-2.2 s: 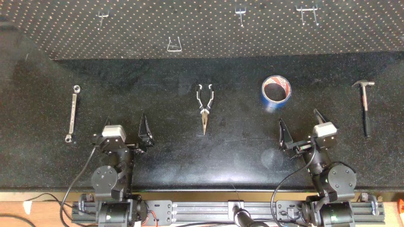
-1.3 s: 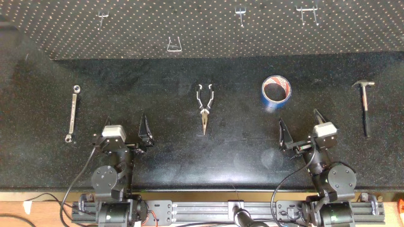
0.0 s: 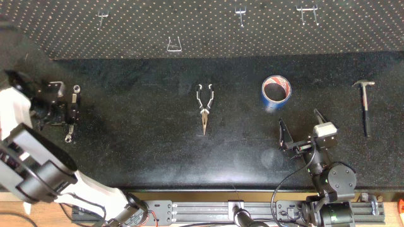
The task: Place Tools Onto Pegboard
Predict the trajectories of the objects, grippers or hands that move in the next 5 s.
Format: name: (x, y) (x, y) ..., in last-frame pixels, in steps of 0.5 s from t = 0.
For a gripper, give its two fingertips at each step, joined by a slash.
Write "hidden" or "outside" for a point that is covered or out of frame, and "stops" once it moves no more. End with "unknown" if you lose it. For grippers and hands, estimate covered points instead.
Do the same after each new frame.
silver wrench: (73, 113) (72, 113) (71, 101) (91, 72) (101, 64) (102, 60) (107, 55) (111, 46) (114, 38) stops
robot's left gripper: (52, 121)/(81, 119) (59, 109)/(87, 108) (72, 105)/(72, 105) (93, 65)/(94, 65) (99, 59)/(99, 59) (103, 50)/(103, 50) (106, 55)/(107, 55) (92, 68)/(125, 63) (190, 104)/(221, 101) (190, 95)/(218, 94) (191, 97)/(219, 96)

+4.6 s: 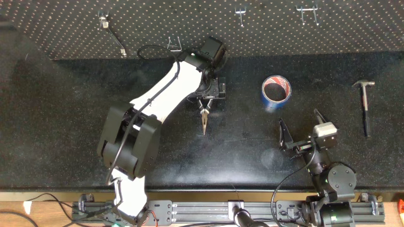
needle-nose pliers: (205, 107) (205, 107) (205, 107) (205, 107) (193, 90) (170, 41) (170, 35) (172, 40) (173, 44) stops
robot's left gripper: (190, 96)/(218, 95) (192, 97)/(218, 96) (197, 97)/(214, 96) (198, 97)/(213, 96) (183, 78)/(201, 76) (154, 28)/(172, 27) (158, 24)/(176, 23) (155, 39)/(185, 37) (119, 106)/(150, 107) (126, 115)/(157, 117) (124, 114)/(157, 118)

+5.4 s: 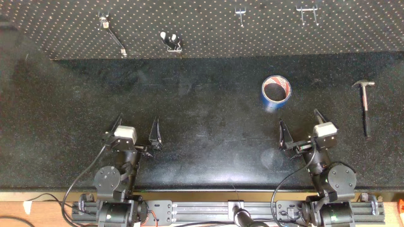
blue tape roll: (276, 91) (276, 91) (267, 75) (259, 59) (249, 29) (244, 24) (240, 24) stops
claw hammer: (365, 107) (365, 107) (365, 107) (365, 107) (365, 107) (365, 107) (365, 107) (365, 107) (365, 107) (368, 95) (372, 75)
robot's right gripper: (281, 116)/(313, 108) (247, 89)/(276, 87) (248, 91)/(277, 89) (242, 53)/(243, 52) (227, 30)/(228, 29) (226, 24)/(231, 22) (219, 33)/(238, 27) (308, 106)/(345, 110) (355, 117)/(387, 126) (349, 126)/(379, 126) (365, 124)/(367, 124)

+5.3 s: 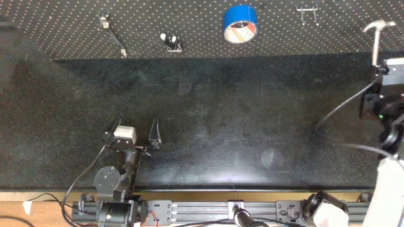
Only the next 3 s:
claw hammer: (375, 64) (315, 50) (310, 41) (305, 28) stops
robot's right gripper: (370, 80)/(371, 80) (315, 67)/(316, 67) (308, 60)/(318, 58) (293, 98)/(325, 94) (285, 116)/(315, 111) (275, 120)/(307, 108) (292, 113)/(326, 108)

